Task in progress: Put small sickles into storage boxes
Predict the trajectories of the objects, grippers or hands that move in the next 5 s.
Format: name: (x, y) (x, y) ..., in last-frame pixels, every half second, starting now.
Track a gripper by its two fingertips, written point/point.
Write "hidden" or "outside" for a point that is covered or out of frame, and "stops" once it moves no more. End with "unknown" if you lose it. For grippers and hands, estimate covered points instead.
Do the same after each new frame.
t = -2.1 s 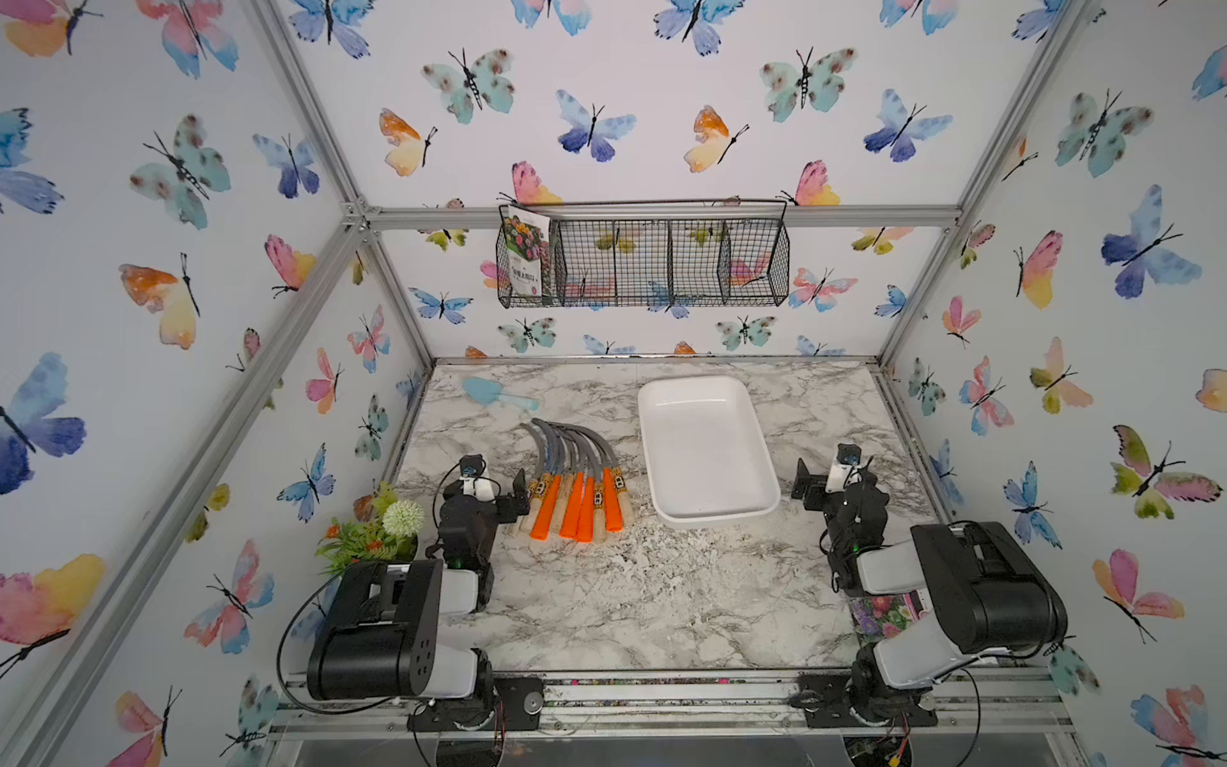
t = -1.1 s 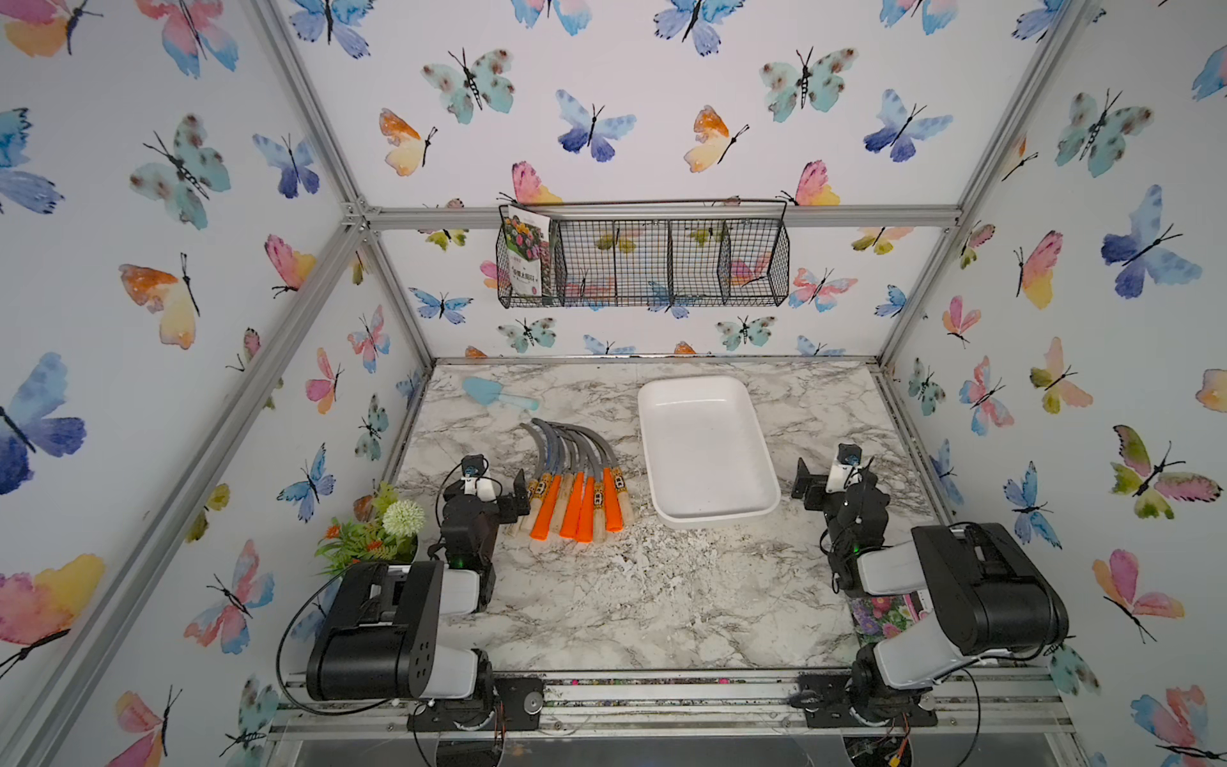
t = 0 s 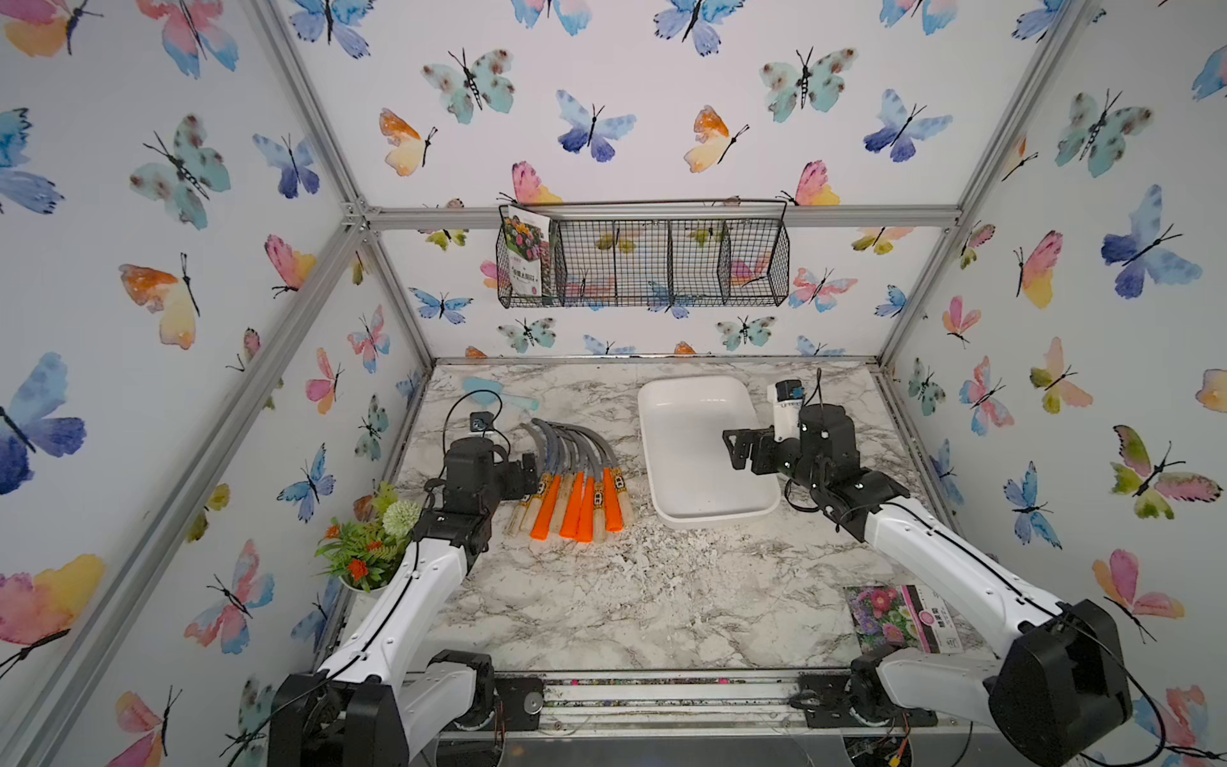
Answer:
wooden-handled sickle: (529, 477) (529, 477) (529, 477) (529, 477) (529, 477) (525, 477) (520, 477) (517, 473) (524, 464) (551, 451) (591, 440)
robot's left gripper: (478, 461)/(531, 457) (501, 474)/(550, 467) (503, 492)/(546, 489) (507, 495)/(528, 493) (508, 498)/(528, 495) (509, 499)/(531, 496) (513, 497)/(522, 496) (510, 498)/(519, 497) (517, 480)/(526, 479) (545, 469)/(555, 467) (593, 447)/(602, 446)
robot's right gripper: (726, 433)/(768, 430) (697, 458)/(739, 446) (644, 469)/(688, 451) (620, 483)/(664, 463) (615, 482)/(659, 463) (614, 484)/(658, 465) (614, 485)/(658, 466) (616, 484)/(661, 465) (620, 480)/(665, 461) (628, 480)/(674, 460) (640, 480)/(687, 460)

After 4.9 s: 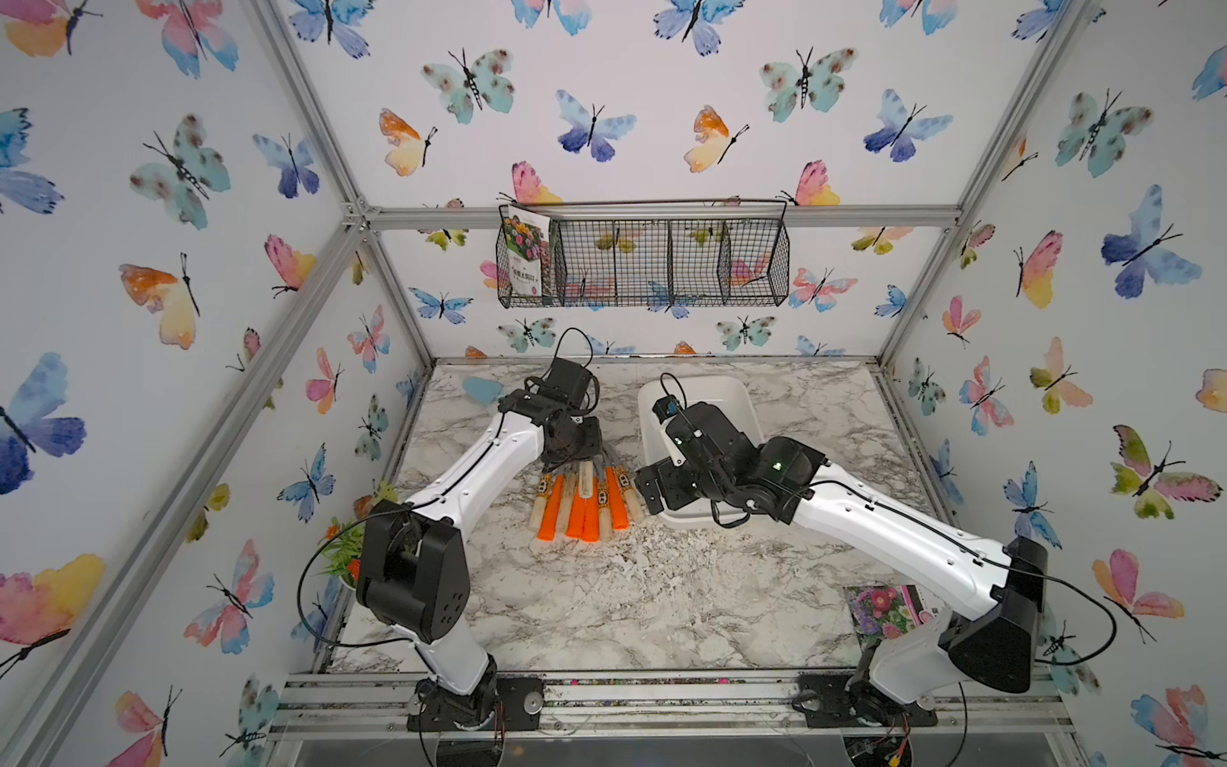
wooden-handled sickle: (581, 441) (634, 438) (675, 440) (693, 450) stops
robot's left gripper: (582, 451)/(591, 450) (636, 446)/(646, 445) (676, 450)/(685, 450) (692, 465)/(701, 464) (694, 473)/(702, 472) (680, 469)/(721, 466) (680, 452)/(726, 450) (672, 427)/(720, 426) (632, 410)/(681, 411) (588, 420)/(638, 420) (548, 449)/(599, 446)
robot's right gripper: (637, 481)/(684, 460) (654, 471)/(704, 452) (686, 466)/(739, 450) (704, 473)/(756, 460) (708, 477)/(760, 465) (709, 481)/(762, 468) (707, 481)/(758, 467) (690, 478)/(739, 463) (673, 473)/(720, 457) (650, 480)/(695, 462) (627, 490)/(670, 471)

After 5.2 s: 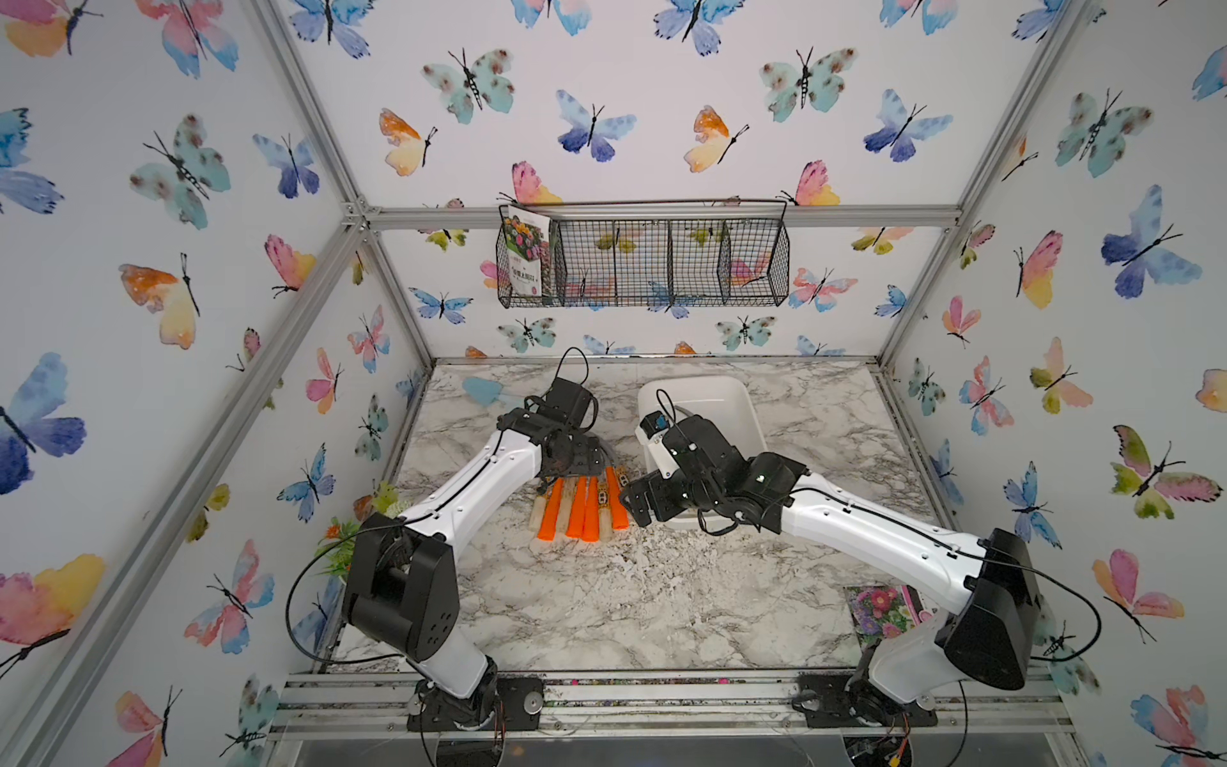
robot's left gripper: (538, 466)/(588, 462) (513, 500)/(561, 492) (506, 513)/(551, 502) (511, 515)/(552, 504) (507, 504)/(548, 494) (505, 503)/(544, 492) (506, 504)/(541, 495) (514, 502)/(528, 499) (516, 501)/(526, 499) (519, 495)/(529, 494) (533, 478)/(543, 476)
robot's right gripper: (619, 496)/(661, 475) (601, 510)/(641, 486) (594, 517)/(633, 492) (594, 518)/(633, 492) (594, 519)/(632, 492) (595, 521)/(633, 494) (595, 518)/(634, 490) (595, 518)/(634, 490) (596, 515)/(636, 489) (594, 503)/(636, 476) (599, 494)/(642, 468)

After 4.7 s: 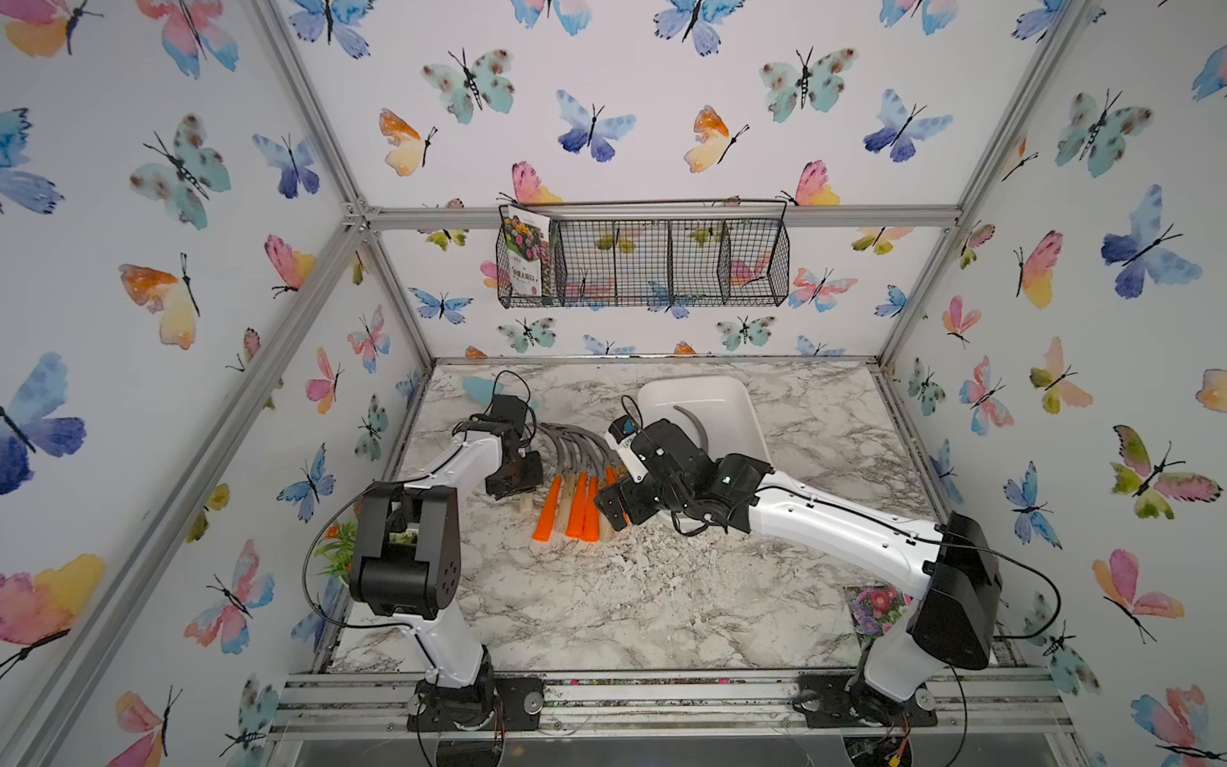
wooden-handled sickle: (525, 468) (544, 454) (587, 441) (626, 444) (660, 451) (680, 459) stops
robot's left gripper: (521, 488)/(531, 486) (542, 471)/(553, 469) (587, 451)/(598, 450) (625, 453)/(635, 453) (657, 460)/(668, 460) (676, 477)/(686, 478) (679, 486)/(689, 487) (678, 488)/(691, 490) (678, 474)/(700, 478) (667, 453)/(713, 461) (645, 435)/(694, 441)
robot's right gripper: (594, 499)/(636, 473) (604, 490)/(647, 464) (621, 487)/(666, 462) (640, 490)/(687, 466) (673, 488)/(721, 470) (698, 490)/(747, 477) (704, 495)/(754, 483) (706, 495)/(756, 484) (706, 495)/(755, 484) (692, 486)/(740, 473) (670, 479)/(716, 464)

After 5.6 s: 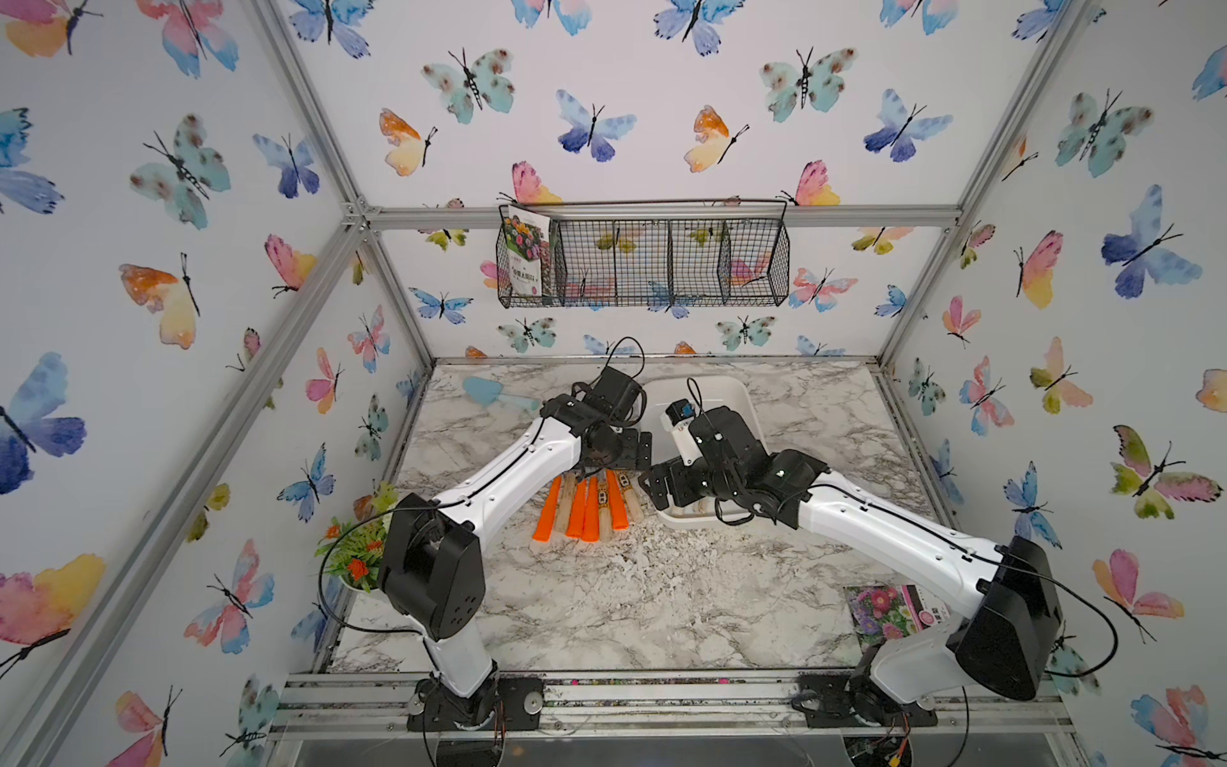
wooden-handled sickle: (567, 477) (567, 477) (567, 477) (567, 477) (567, 477) (567, 477) (567, 474) (569, 466) (579, 460) (608, 456) (640, 455)
robot's left gripper: (593, 457)/(644, 459) (562, 487)/(604, 485) (555, 503)/(572, 500) (556, 500)/(570, 498) (561, 502)/(573, 501) (564, 501)/(573, 500) (565, 495)/(573, 494) (565, 480)/(573, 479) (576, 479)/(584, 478) (605, 467)/(614, 467) (635, 467)/(644, 467)
robot's right gripper: (641, 477)/(682, 461) (622, 487)/(662, 470) (606, 500)/(645, 484) (601, 508)/(639, 493) (598, 507)/(636, 491) (599, 508)/(637, 493) (602, 505)/(640, 489) (605, 499)/(644, 482) (612, 493)/(652, 476) (631, 496)/(673, 478) (653, 504)/(696, 489)

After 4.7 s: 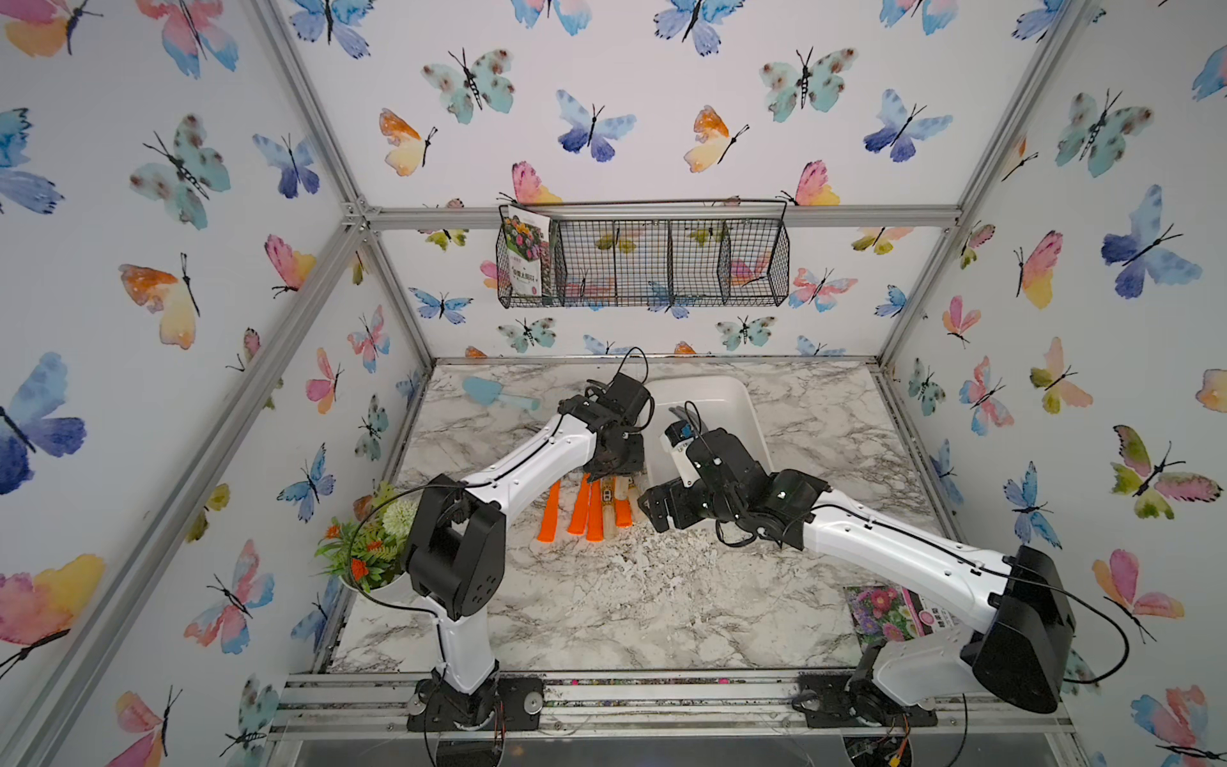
wooden-handled sickle: (621, 454) (652, 456) (676, 458) (687, 461) stops
robot's left gripper: (618, 467)/(628, 466) (645, 467)/(654, 467) (668, 471)/(677, 472) (676, 478)/(685, 479) (683, 478)/(692, 479) (675, 477)/(700, 482) (665, 463)/(712, 471) (657, 451)/(707, 457) (620, 467)/(671, 471) (596, 488)/(642, 491) (568, 496)/(607, 493)
robot's right gripper: (639, 500)/(681, 483) (662, 509)/(706, 494) (683, 512)/(730, 499) (693, 514)/(741, 503) (696, 516)/(744, 506) (697, 515)/(744, 506) (696, 513)/(744, 504) (692, 507)/(739, 495) (672, 501)/(718, 490) (646, 520)/(693, 507) (621, 523)/(664, 503)

